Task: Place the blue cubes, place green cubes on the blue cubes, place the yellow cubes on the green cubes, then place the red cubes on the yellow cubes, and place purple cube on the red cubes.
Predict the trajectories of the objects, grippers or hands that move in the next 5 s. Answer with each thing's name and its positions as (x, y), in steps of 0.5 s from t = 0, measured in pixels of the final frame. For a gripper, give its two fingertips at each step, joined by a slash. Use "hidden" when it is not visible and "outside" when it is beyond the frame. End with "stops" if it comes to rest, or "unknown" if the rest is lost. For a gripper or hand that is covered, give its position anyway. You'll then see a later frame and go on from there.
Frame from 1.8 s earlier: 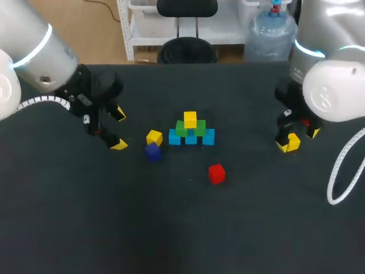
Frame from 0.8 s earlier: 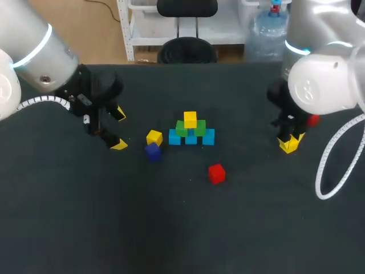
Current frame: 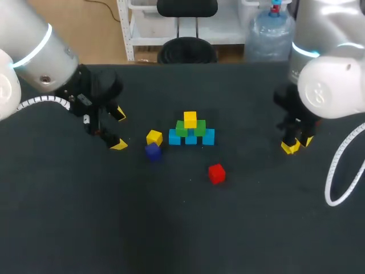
yellow cube: (290, 145) (288, 142) (286, 142) (285, 142) (285, 142) (285, 142) (285, 142) (285, 142) (285, 142) (283, 140) (271, 123)
robot's right gripper: (292, 151)/(304, 146) (294, 150)/(301, 146) (296, 147)/(297, 147) (281, 143)/(292, 137) (281, 149)/(300, 128) (286, 153)/(301, 132) (288, 154)/(299, 133) (286, 152)/(294, 132) (287, 146)/(291, 138) (286, 145)/(289, 138) (276, 127)/(277, 119)

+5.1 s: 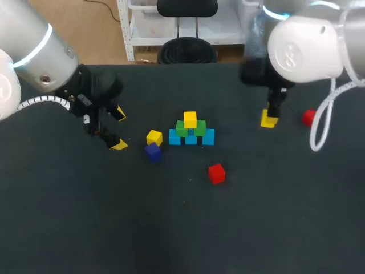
yellow cube: (269, 118) (247, 111) (229, 107) (220, 110) (215, 115) (212, 117) (210, 118) (208, 119) stops
robot's right gripper: (272, 122)/(272, 114) (246, 110)/(245, 102) (232, 111)/(231, 102) (224, 113)/(223, 104) (219, 118)/(218, 110) (215, 119)/(214, 111) (212, 120)/(211, 112) (210, 121)/(210, 113) stops

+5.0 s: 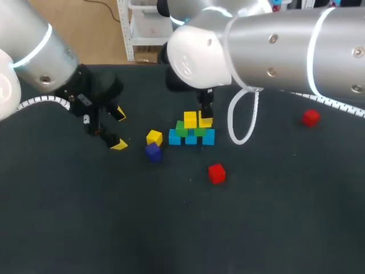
robot's right gripper: (209, 122)/(208, 114) (208, 122)/(207, 114) (207, 122)/(207, 114) (207, 122)/(206, 114) (207, 122)/(206, 114) (207, 122)/(207, 113) (207, 122)/(206, 113) (205, 122)/(205, 113) (205, 125)/(204, 107) (208, 116)/(209, 92) (223, 115)/(223, 105)

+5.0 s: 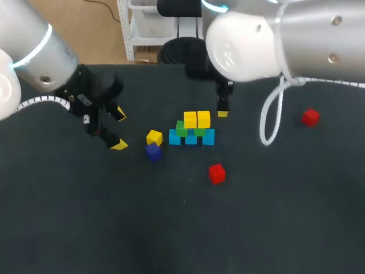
robot's right gripper: (223, 115)/(223, 105) (223, 119)/(223, 118) (218, 119)/(218, 119) (216, 119)/(216, 119) (215, 118)/(215, 118) (215, 118)/(215, 118) stops

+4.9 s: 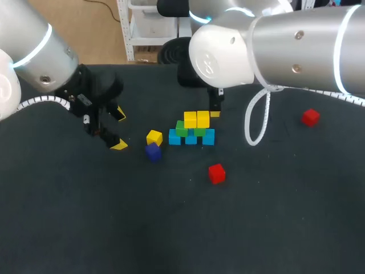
robot's left gripper: (122, 119)/(123, 146) (122, 119)/(123, 146) (122, 119)/(123, 146) (122, 119)/(123, 146) (122, 119)/(123, 146) (122, 119)/(123, 146) (122, 119)/(123, 146) (122, 119)/(123, 146) (122, 119)/(123, 146) (122, 119)/(123, 146) (117, 124)/(117, 151)
robot's right gripper: (215, 115)/(215, 115) (215, 114)/(215, 114) (214, 113)/(214, 113) (214, 113)/(214, 112) (218, 112)/(218, 112) (227, 114)/(227, 114) (244, 121)/(247, 107) (263, 132)/(271, 107) (271, 138)/(281, 111) (269, 139)/(277, 112) (269, 139)/(277, 112)

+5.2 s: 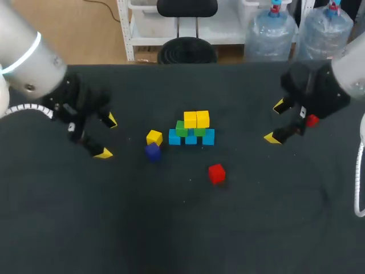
robot's left gripper: (113, 126)/(108, 154) (133, 119)/(120, 147) (152, 115)/(137, 139) (158, 118)/(143, 140) (160, 121)/(146, 143) (159, 122)/(145, 144) (156, 114)/(143, 136) (154, 115)/(141, 138) (159, 120)/(146, 142) (160, 124)/(148, 145) (155, 131)/(151, 138)

